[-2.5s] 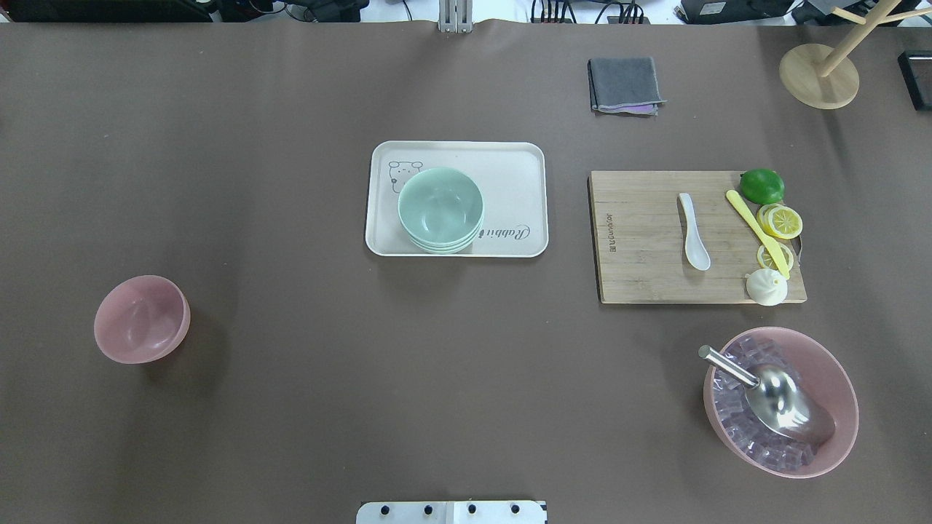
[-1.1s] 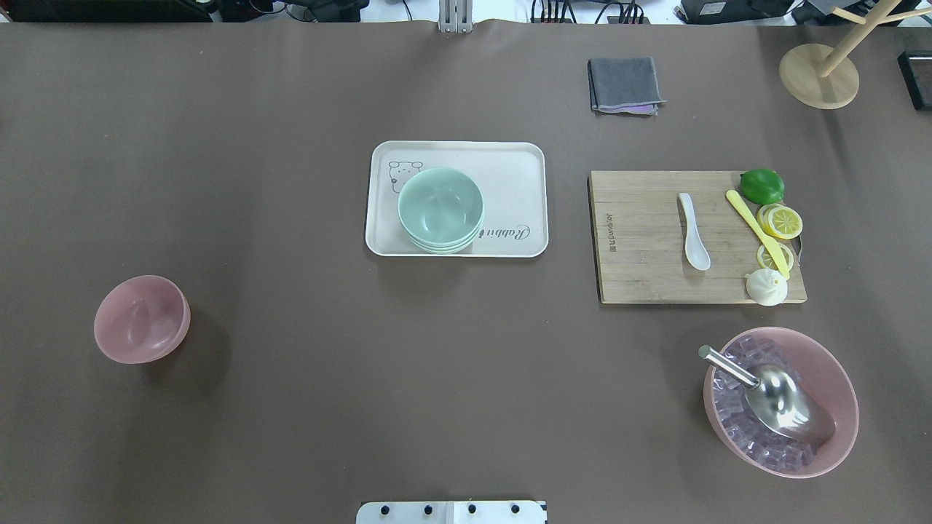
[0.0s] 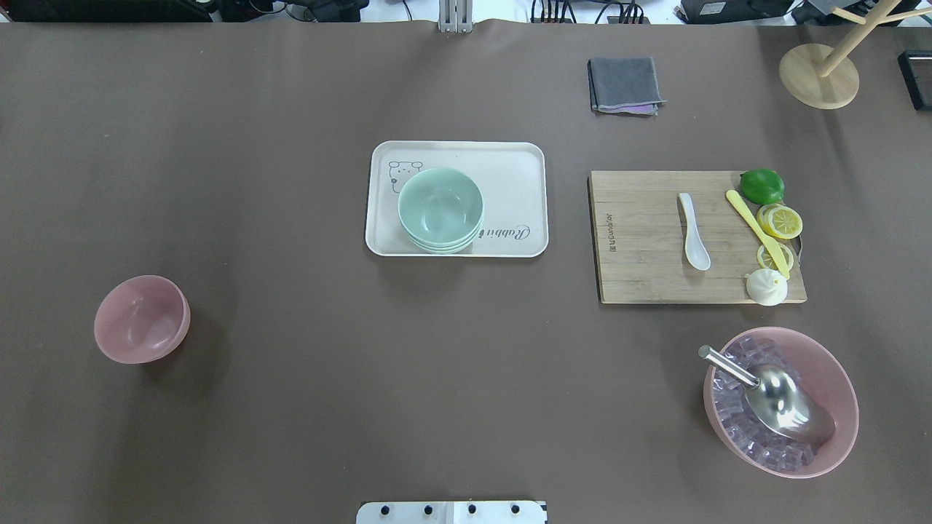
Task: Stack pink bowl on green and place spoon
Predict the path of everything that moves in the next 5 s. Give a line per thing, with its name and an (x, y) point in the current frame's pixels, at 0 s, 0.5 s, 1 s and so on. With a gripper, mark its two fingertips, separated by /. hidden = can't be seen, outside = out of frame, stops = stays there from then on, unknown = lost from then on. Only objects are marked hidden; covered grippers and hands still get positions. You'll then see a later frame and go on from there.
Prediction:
small pink bowl: (143, 319) (143, 319) (143, 319) (143, 319) (157, 310) (234, 259) (337, 198) (412, 166) (430, 180) (439, 192) (440, 200)
robot's left gripper: outside outside outside/(20, 299) (67, 315)/(105, 323) (101, 318)/(124, 323) (155, 293)/(157, 293) (307, 192)/(309, 191) (376, 178)/(378, 178) (390, 194)/(393, 194) (398, 200)/(401, 200) (380, 215)/(427, 207)
robot's right gripper: outside (838, 211)/(893, 210) (789, 214)/(843, 212) (748, 222)/(799, 216) (742, 225)/(793, 218) (739, 220)/(791, 214) (722, 205)/(773, 200) (696, 202)/(745, 199) (674, 208)/(722, 206) (670, 213)/(716, 211) (675, 222)/(716, 220)

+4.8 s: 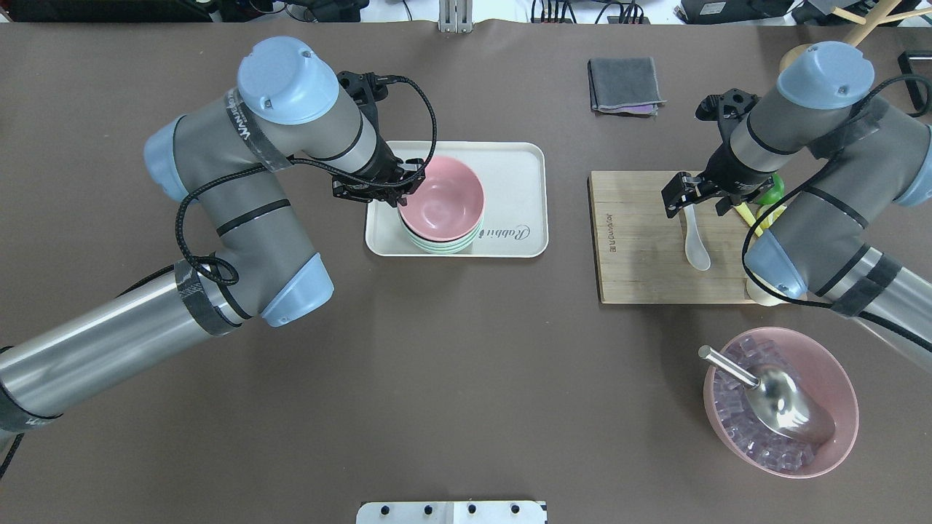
white ceramic spoon: (695, 236) (694, 235) (682, 228) (559, 193) (478, 180) (456, 183) (454, 192) stops
robot's left gripper: (391, 210)/(418, 206) (373, 218)/(427, 209) (368, 222)/(422, 212) (307, 233)/(362, 229) (242, 244)/(296, 244) (232, 238)/(286, 237) (166, 224)/(221, 225) outside/(34, 228) outside outside outside
robot's right gripper: (674, 218)/(717, 216) (689, 228)/(701, 227) (671, 215)/(675, 215) (556, 174)/(559, 175) (471, 161)/(475, 162) (453, 158)/(468, 166) (649, 145)/(700, 164) (894, 160)/outside outside outside outside

